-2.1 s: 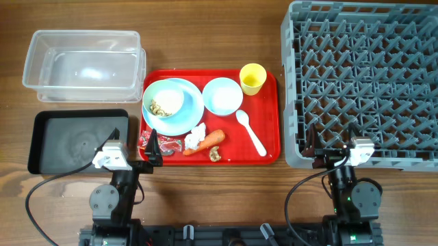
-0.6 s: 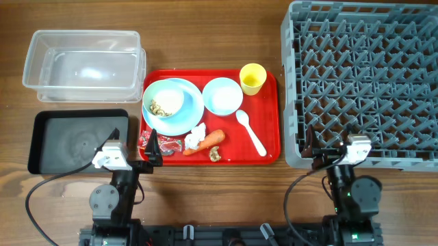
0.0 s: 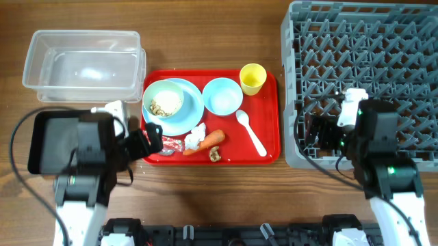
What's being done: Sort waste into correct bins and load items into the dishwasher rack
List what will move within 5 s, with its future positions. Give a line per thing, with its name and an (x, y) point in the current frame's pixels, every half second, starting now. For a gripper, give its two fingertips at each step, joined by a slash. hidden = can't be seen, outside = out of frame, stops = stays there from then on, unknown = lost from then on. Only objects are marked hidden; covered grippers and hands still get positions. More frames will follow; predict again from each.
red snack wrapper: (159, 143) (162, 145) (162, 145) (162, 143) (163, 143) (128, 78) (107, 60) (114, 66) stops
crumpled white tissue: (195, 137) (195, 137) (195, 137) (195, 137) (195, 137) (195, 137) (195, 137) (195, 137) (195, 136) (159, 101) (109, 55)
robot's left gripper: (127, 138)/(160, 129) (149, 155)/(175, 137) (150, 156)/(170, 139) (151, 148)/(163, 139) (156, 147)/(156, 147) (121, 84)/(121, 84) (91, 69)/(108, 54) (158, 116)/(181, 109) (187, 145)/(197, 143) (168, 114)/(168, 114) (97, 63)/(108, 56)

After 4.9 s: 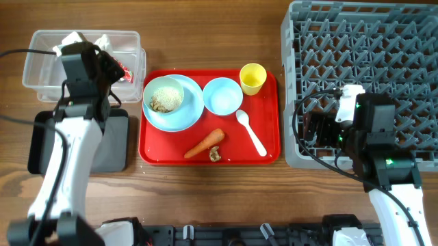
crumpled white tissue: (103, 45) (127, 79) stops
pale green bowl: (164, 96) (164, 96) hidden hidden hidden (145, 118) (116, 124) (110, 121) (105, 119) (98, 120) (94, 119)
rice and food scraps: (166, 100) (166, 100) hidden hidden hidden (147, 124) (115, 129) (104, 133) (97, 138) (94, 141) (94, 146)
robot's left gripper: (103, 61)/(104, 60) (112, 72)/(130, 63) (174, 96)/(190, 97) (181, 103)/(181, 103) (178, 107)/(178, 107) (171, 114)/(171, 114) (122, 108)/(122, 108) (108, 108)/(108, 108) (98, 108)/(98, 107) (89, 110)/(89, 110) (83, 110)/(83, 110)

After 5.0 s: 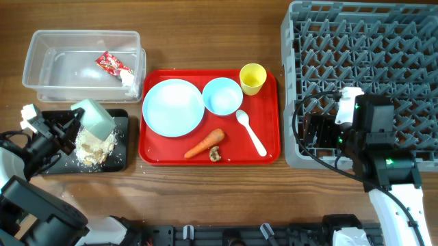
pale green bowl: (94, 119) (92, 117) (134, 115) (165, 113) (174, 111) stops
yellow cup: (253, 79) (253, 79) (253, 79) (253, 79) (253, 79) (253, 79) (252, 79) (252, 81) (245, 79) (236, 73) (245, 83)
robot's left gripper: (83, 110)/(83, 110) (82, 109)/(82, 109) (124, 105)/(124, 105) (181, 102)/(181, 102) (185, 108)/(194, 108) (218, 56)/(237, 61) (235, 63)/(250, 65) (240, 75)/(248, 76) (242, 78)/(242, 78) (230, 68)/(230, 68) (230, 82)/(230, 82)
robot's right gripper: (304, 120)/(340, 121) (304, 120)/(340, 122) (304, 120)/(340, 122) (304, 120)/(340, 122) (304, 120)/(340, 122) (304, 121)/(340, 123) (304, 122)/(340, 124) (304, 122)/(340, 124) (304, 123)/(340, 125) (300, 101)/(335, 102) (263, 112)/(281, 92)

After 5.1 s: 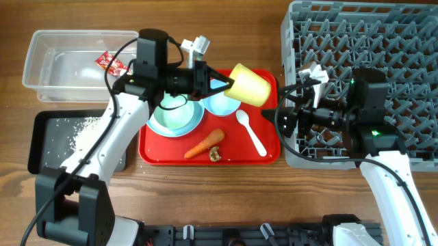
yellow cup: (248, 85) (258, 90) (263, 91) (265, 90) (281, 92) (352, 81) (407, 116) (409, 126) (413, 126) stops
robot's left gripper: (233, 84)/(234, 84) (245, 90)/(245, 90) (250, 92)/(250, 92) (252, 93)/(252, 93) (233, 96)/(239, 93) (184, 103)/(195, 100) (180, 102)/(192, 100) (180, 102)/(192, 100) (176, 106)/(194, 102) (126, 123)/(146, 111) (115, 128)/(136, 112)
robot's right gripper: (263, 112)/(278, 91) (261, 117)/(271, 93) (263, 110)/(271, 92) (263, 107)/(271, 90) (273, 98)/(289, 90) (348, 92)/(372, 99) (409, 110)/(427, 129) (406, 104)/(431, 133) (365, 77)/(391, 96) (242, 83)/(267, 79) (244, 99)/(246, 99)

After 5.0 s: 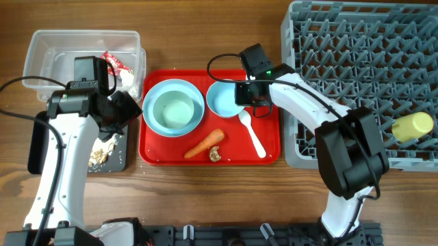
light blue bowl: (226, 98) (286, 66) (397, 41) hidden hidden hidden (416, 66) (393, 64) (377, 62) stops
robot's left gripper: (115, 128)/(136, 112) (115, 128)/(136, 112) (115, 128)/(136, 112) (115, 128)/(136, 112) (116, 128)/(137, 111) (116, 127)/(137, 111) (116, 127)/(137, 110) (116, 127)/(138, 110) (115, 129)/(137, 111) (109, 135)/(134, 117) (109, 135)/(134, 117)
robot's right gripper: (244, 98)/(245, 99) (321, 46)/(321, 46) outside outside (437, 76)/outside outside (427, 62)/(430, 62) (378, 60)/(401, 57) (297, 55)/(326, 48) (184, 107)/(204, 98) (191, 109)/(200, 107)

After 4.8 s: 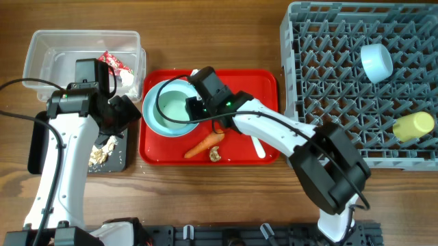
pale green bowl: (174, 110) (178, 110) (183, 110) (197, 101) (227, 79) hidden (398, 93) (378, 85) hidden hidden (344, 95)
light blue plate: (173, 108) (173, 108) (174, 108) (185, 107) (211, 98) stops
robot's right gripper: (187, 108)/(199, 105) (196, 108)/(199, 108) (203, 108)/(203, 107) (220, 98)/(220, 98) (248, 74)/(248, 74) (375, 58)/(376, 58) (407, 92)/(407, 92) (383, 88)/(387, 88) (335, 96)/(360, 94) (272, 76)/(299, 68) (229, 100)/(247, 96)

